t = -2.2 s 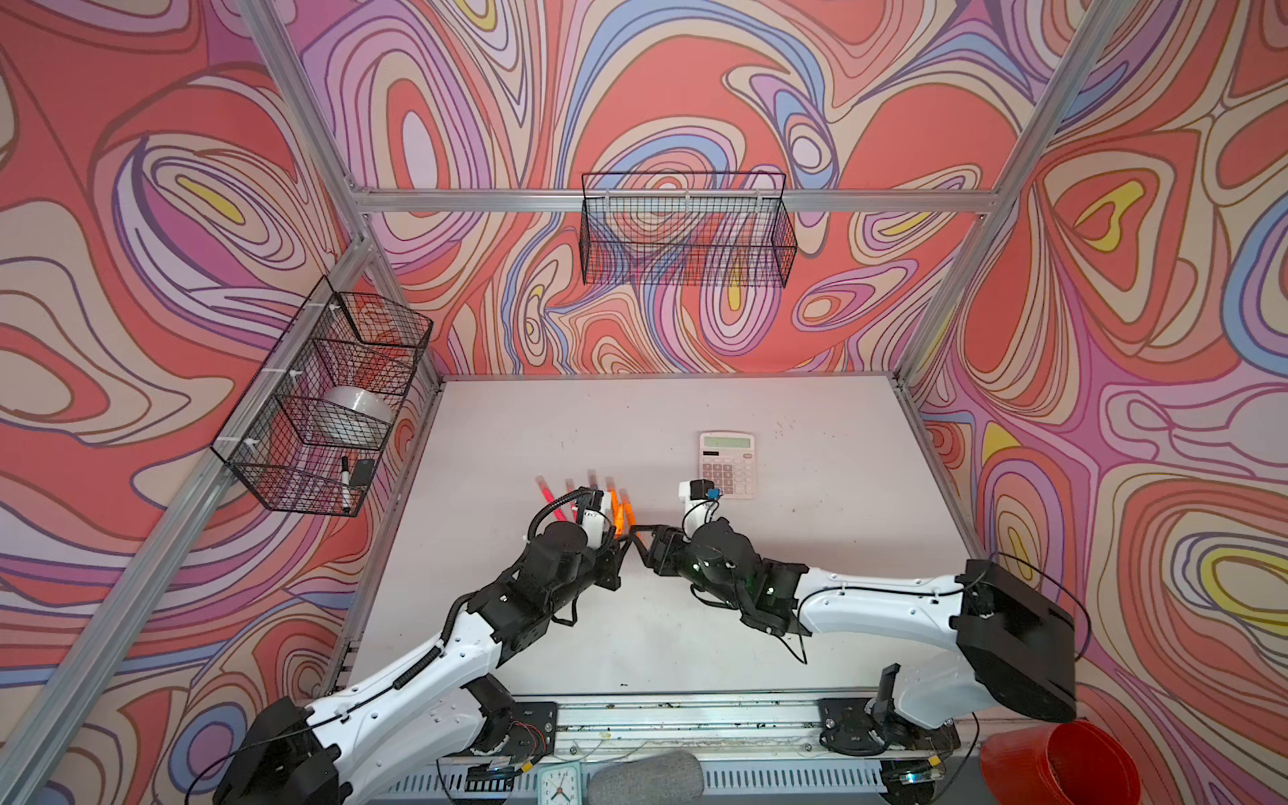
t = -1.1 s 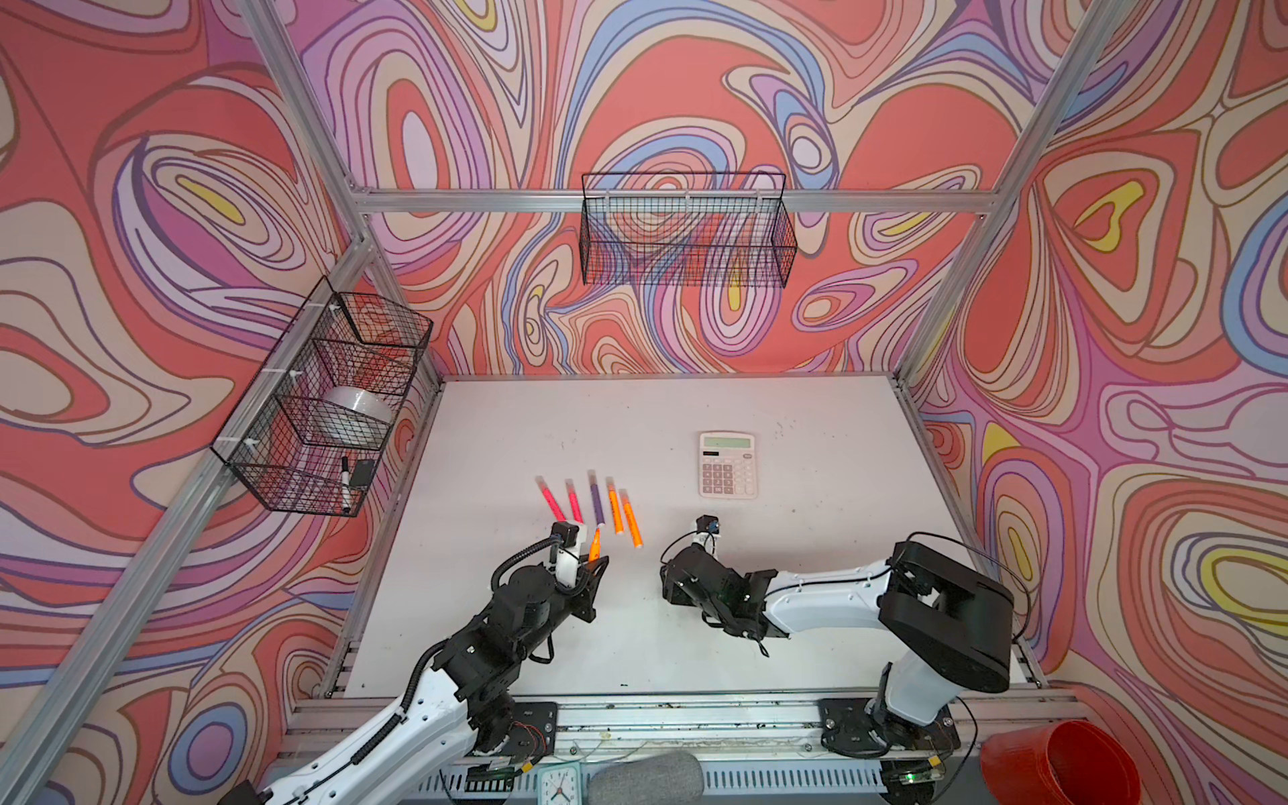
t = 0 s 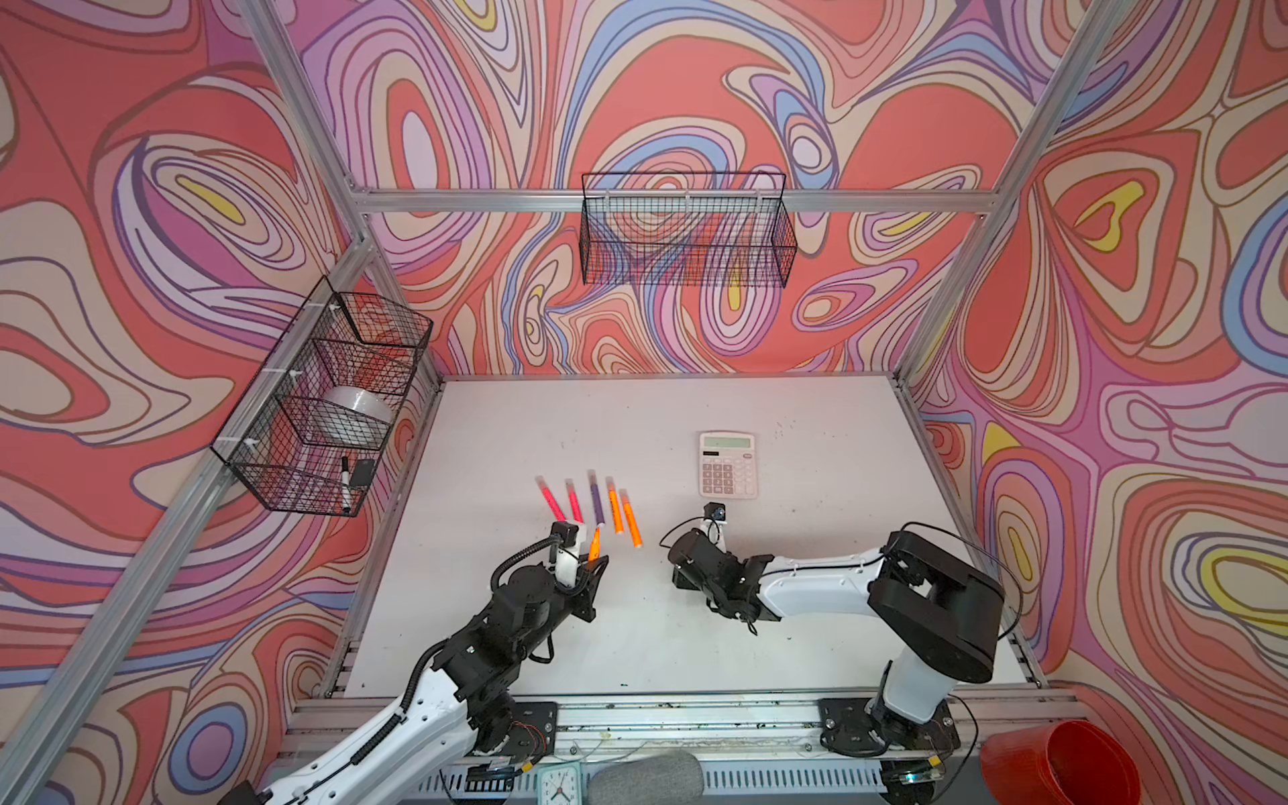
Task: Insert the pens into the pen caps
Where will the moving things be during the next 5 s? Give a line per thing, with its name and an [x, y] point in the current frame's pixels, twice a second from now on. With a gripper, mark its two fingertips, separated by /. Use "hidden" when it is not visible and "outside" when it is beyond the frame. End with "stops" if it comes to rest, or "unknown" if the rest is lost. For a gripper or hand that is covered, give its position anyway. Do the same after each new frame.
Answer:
orange highlighter pen: [594, 549] [595, 549] [596, 549] [596, 549] [596, 549] [596, 549] [600, 550] [621, 555] stops
translucent pen cap: hidden hidden hidden hidden hidden hidden hidden hidden [662, 505] [642, 505] [636, 509]
robot's left gripper: [600, 556]/[606, 558] [600, 556]/[606, 558] [600, 557]/[606, 560] [600, 556]/[606, 559] [600, 556]/[606, 559] [600, 556]/[606, 559] [601, 557]/[607, 559] [633, 563]/[638, 567] [646, 562]/[650, 566] stops
robot's right gripper: [676, 554]/[702, 557] [665, 529]/[689, 532] [658, 527]/[683, 528] [667, 537]/[692, 535] [668, 539]/[686, 536] [675, 540]/[684, 538] [687, 544]/[692, 544] [694, 505]/[698, 505] [660, 498]/[662, 498] [642, 501]/[643, 500] [634, 505]/[636, 504]

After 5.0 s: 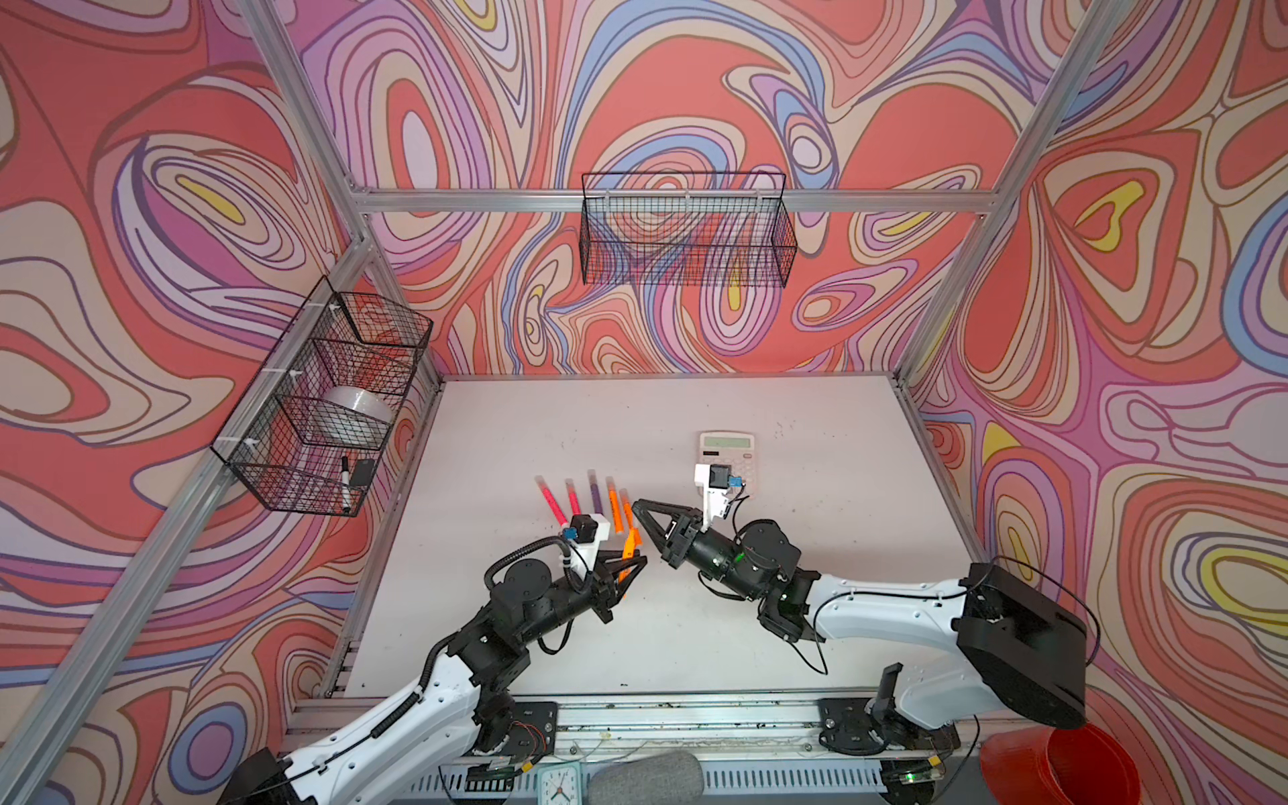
orange highlighter pen: [628, 553] [627, 553] [625, 550] [623, 544] [622, 540] [624, 544] [623, 545] [622, 541] [625, 527] [627, 513] [628, 510]
robot's left gripper: [640, 555]/[645, 559] [640, 555]/[645, 559] [635, 549]/[640, 553] [638, 549]/[642, 553] [637, 545]/[641, 550] [638, 547]/[642, 551] [638, 547]/[643, 551] [633, 539]/[638, 544] [632, 503]/[638, 509] stops
robot's right gripper: [634, 505]/[636, 504] [628, 507]/[630, 507] [625, 512]/[627, 511] [625, 520]/[630, 516] [640, 536]/[656, 521] [619, 507]/[634, 497] [615, 510]/[622, 506] [615, 510]/[618, 508] [619, 483]/[622, 481] stops

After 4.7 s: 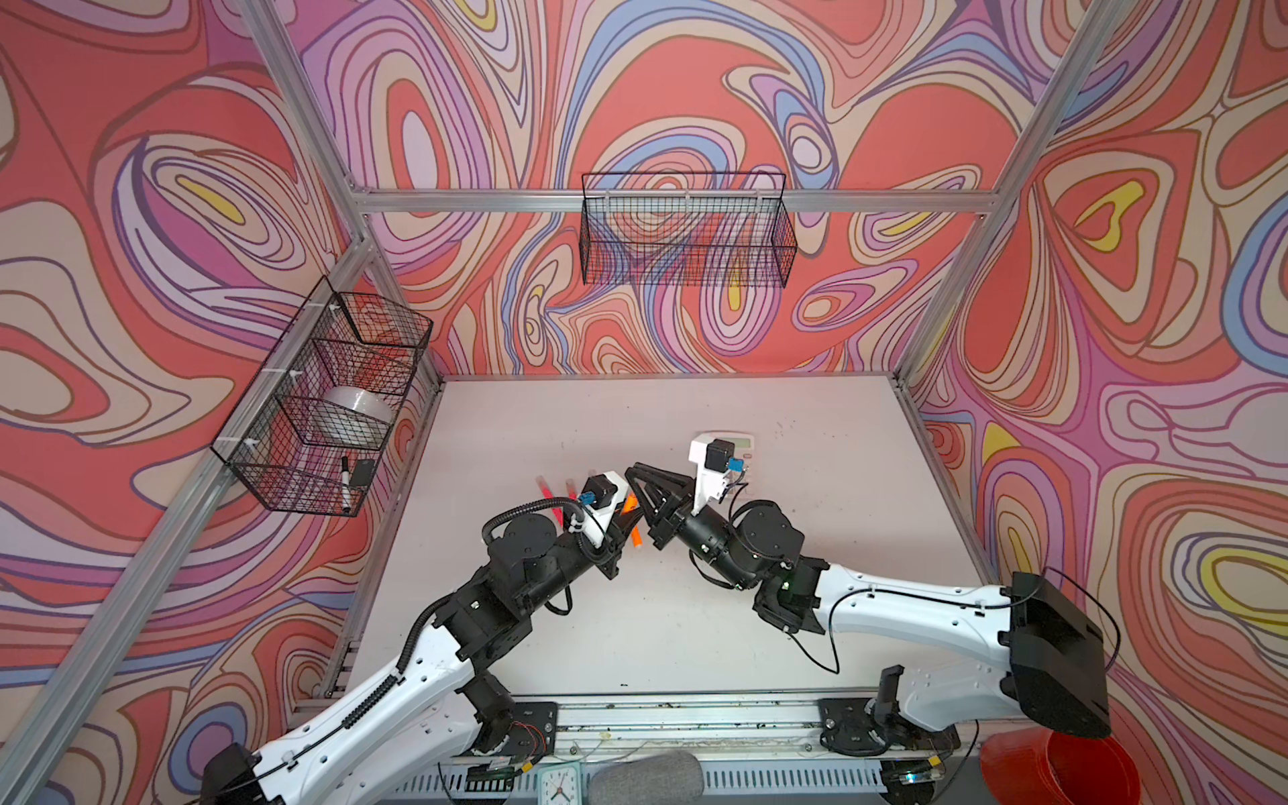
orange highlighter pen: [628, 507] [628, 511] [630, 517] [651, 536] [667, 549] [659, 537] stops
robot's left gripper: [637, 496]/[643, 501] [636, 496]/[642, 501] [642, 500]/[648, 505] [625, 516]/[650, 540] [545, 528]/[596, 535] [481, 537]/[538, 522] [472, 520]/[527, 506] [480, 507]/[529, 498] [492, 492]/[539, 491] stops
robot's right gripper: [625, 479]/[628, 477] [622, 484]/[625, 482] [628, 487]/[631, 485] [649, 509]/[653, 508] [660, 501]/[665, 500] [642, 498]/[647, 497] [657, 467]/[701, 463] [787, 462]/[837, 464] [823, 470]/[869, 475] [813, 467]/[858, 470] [812, 467]/[857, 470]

